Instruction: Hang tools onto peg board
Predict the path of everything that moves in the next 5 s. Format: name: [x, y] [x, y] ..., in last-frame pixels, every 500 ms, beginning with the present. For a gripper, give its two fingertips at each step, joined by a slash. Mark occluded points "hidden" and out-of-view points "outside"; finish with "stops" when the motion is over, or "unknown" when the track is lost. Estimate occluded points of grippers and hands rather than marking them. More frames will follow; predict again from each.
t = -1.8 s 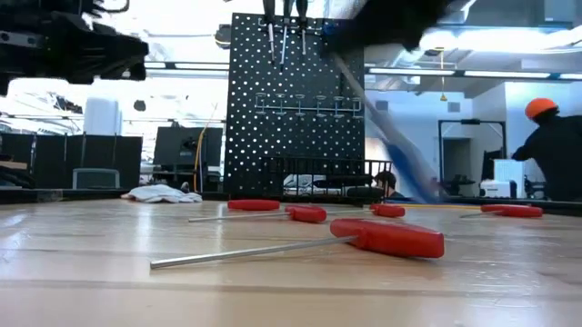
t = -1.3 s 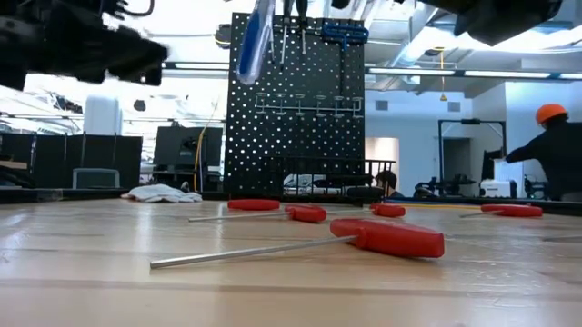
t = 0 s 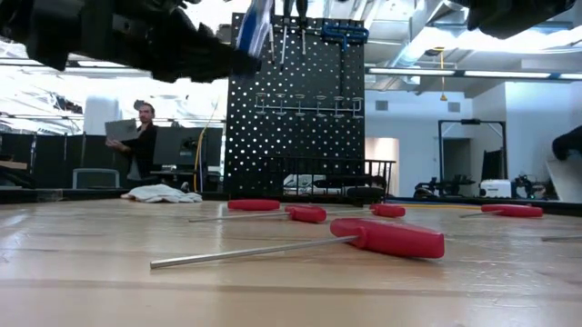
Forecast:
blue clear-handled screwdriver: [258, 20] [229, 124] [227, 157] [226, 158] [248, 150] hidden hidden hidden [320, 5] [319, 13] [318, 15]
robot's left gripper: [256, 70]/[252, 69] [182, 154]/[179, 156] [179, 176]/[176, 179] [179, 176]/[176, 179] [174, 164]/[167, 174] [161, 130]/[157, 138] [167, 136]/[161, 143] stops
robot's right gripper: outside [290, 78]/[295, 72] [268, 145]/[265, 127] [261, 154]/[261, 150] [280, 165]/[280, 164] [301, 73]/[301, 73] [319, 23]/[319, 23] [313, 27]/[313, 27] [313, 45]/[313, 45] [304, 60]/[314, 63] [296, 81]/[302, 83]

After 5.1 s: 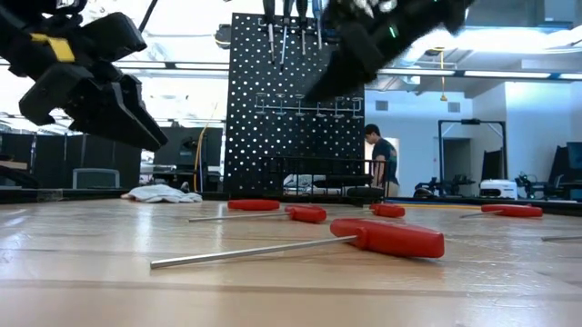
small red T-handle hex key: [253, 205] [257, 206] [261, 206] [266, 206] [270, 206] [282, 206] [280, 206] [274, 205] [270, 205] [270, 203] [269, 165]
robot's left gripper: [166, 140]/[159, 147] [213, 179]/[210, 183] [247, 216]/[242, 217] [247, 205]/[247, 207] [248, 197]/[248, 202] [275, 206]/[270, 205] [236, 172]/[232, 176] [220, 188]/[216, 192] [220, 187]/[217, 191] [222, 185]/[219, 189] [220, 152]/[218, 151]
robot's right gripper: [297, 108]/[300, 108] [290, 196]/[292, 192] [288, 186]/[291, 184] [295, 195]/[298, 192] [295, 195]/[298, 192] [303, 196]/[305, 193] [295, 179]/[303, 176] [287, 193]/[292, 191] [283, 214]/[287, 208] [282, 227]/[283, 225] [282, 168]/[284, 165]

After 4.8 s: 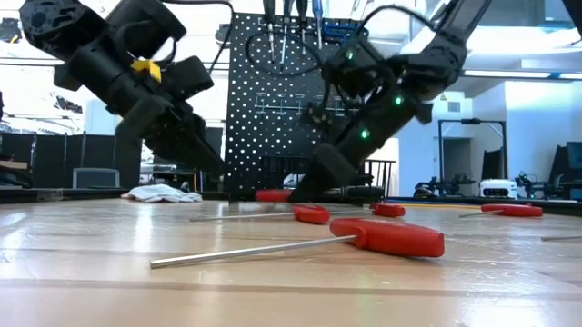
small red T-handle hex key: [274, 197] [262, 116] [252, 77] [253, 75] [254, 79] [255, 82] [256, 84] [258, 89] [260, 94] [259, 80] [258, 62]
robot's left gripper: [223, 170]/[220, 172] [221, 133]/[219, 126] [232, 98]/[228, 79] [235, 86]/[232, 64] [238, 85]/[234, 62] [246, 87]/[242, 60] [257, 83]/[255, 50] [257, 92]/[254, 68] [263, 77]/[262, 73] [245, 45]/[246, 44] [248, 26]/[250, 26]
robot's right gripper: [283, 201]/[285, 198] [278, 120]/[281, 115] [270, 79]/[273, 73] [270, 80]/[273, 74] [273, 87]/[275, 80] [273, 88]/[276, 81] [273, 88]/[275, 81] [273, 87]/[275, 81] [272, 90]/[276, 79] [302, 97]/[309, 82] [320, 115]/[326, 102]

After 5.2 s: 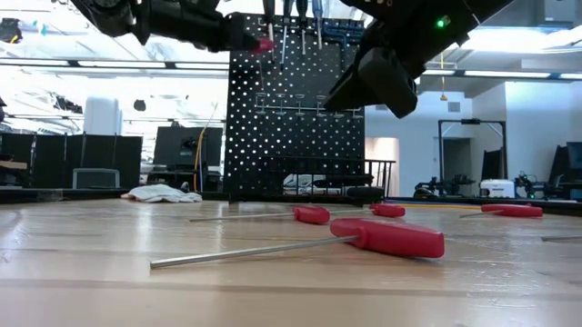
small red T-handle hex key: [257, 55] [257, 48] [260, 45] [255, 53] [257, 83] [260, 97] stops
large red T-handle hex key: [288, 215] [288, 215] [288, 215] [288, 215] [288, 215] [288, 215] [288, 215] [279, 215] [264, 214] [255, 213] [255, 213]
medium red T-handle hex key: [375, 211] [375, 211] [375, 211] [375, 211] [375, 211] [375, 211] [376, 211] [353, 183] [311, 137] [272, 74] [271, 74]
robot's left gripper: [251, 36]/[253, 37] [249, 35]/[251, 35] [253, 34]/[254, 34] [248, 34]/[250, 35] [251, 69]/[253, 68] [234, 69]/[242, 69] [208, 77]/[208, 82] [218, 94]/[217, 97] [240, 132]/[239, 137] [254, 124]/[252, 114] [260, 100]/[255, 81]
robot's right gripper: [320, 115]/[326, 102] [320, 116]/[326, 102] [320, 115]/[325, 102] [320, 116]/[325, 102] [319, 117]/[325, 104] [337, 157]/[340, 147] [373, 207]/[385, 196] [365, 222]/[374, 218] [328, 188]/[330, 186] [296, 92]/[299, 89] [293, 82]/[296, 79]

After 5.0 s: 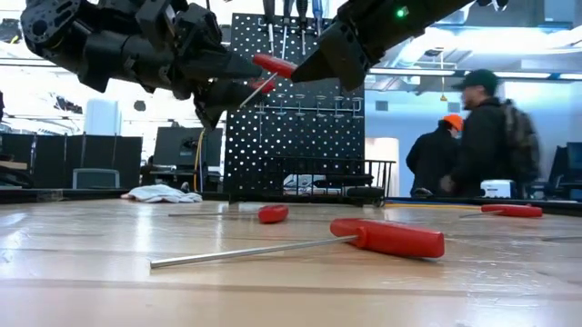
large red T-handle hex key: [255, 213] [255, 213] [255, 213] [255, 213] [252, 216] [250, 218] [213, 220] [163, 228] [105, 247] stops
medium red T-handle hex key: [271, 74] [272, 74] [273, 75] [276, 90] [323, 147] [371, 205] [381, 216] [381, 216] [381, 216] [380, 216] [363, 198]
robot's left gripper: [260, 100]/[255, 81] [271, 85]/[269, 71] [270, 80]/[270, 80] [267, 91]/[267, 91] [254, 126]/[254, 126] [222, 154]/[222, 154] [184, 177]/[184, 177] [174, 179]/[172, 179] [128, 169]/[67, 173] [169, 141]/[124, 144] [216, 132]/[187, 136]
robot's right gripper: [293, 82]/[296, 79] [293, 81]/[296, 77] [293, 75]/[296, 72] [282, 76]/[289, 71] [301, 157]/[305, 152] [295, 158]/[293, 159] [246, 237]/[237, 226] [231, 242]/[230, 241] [231, 215]/[226, 210] [374, 212]/[356, 201] [364, 241]/[356, 233]

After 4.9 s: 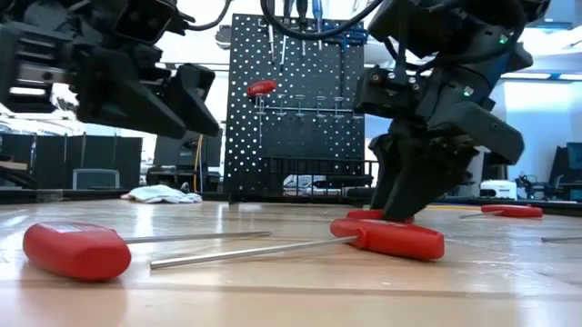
medium red T-handle hex key: [378, 216] [302, 125] [255, 70] [253, 71] [245, 79] [230, 99] [227, 108] [241, 99] [255, 89] [255, 84] [246, 82]
robot's left gripper: [208, 134]/[177, 138] [235, 129]/[220, 140] [243, 74]/[235, 91] [247, 86]/[244, 90] [234, 113]/[234, 113] [190, 131]/[190, 131] [186, 136]/[186, 136] [190, 136]/[190, 136] [210, 141]/[201, 137] [243, 103]/[238, 107] [242, 101]/[242, 101]
robot's right gripper: [370, 241]/[359, 231] [280, 152]/[278, 154] [262, 70]/[257, 80] [262, 68]/[257, 78] [264, 67]/[256, 84] [295, 78]/[283, 54] [247, 120]/[226, 90] [238, 125]/[224, 105] [270, 94]/[267, 90] [259, 87]/[258, 87] [256, 87]/[255, 87]

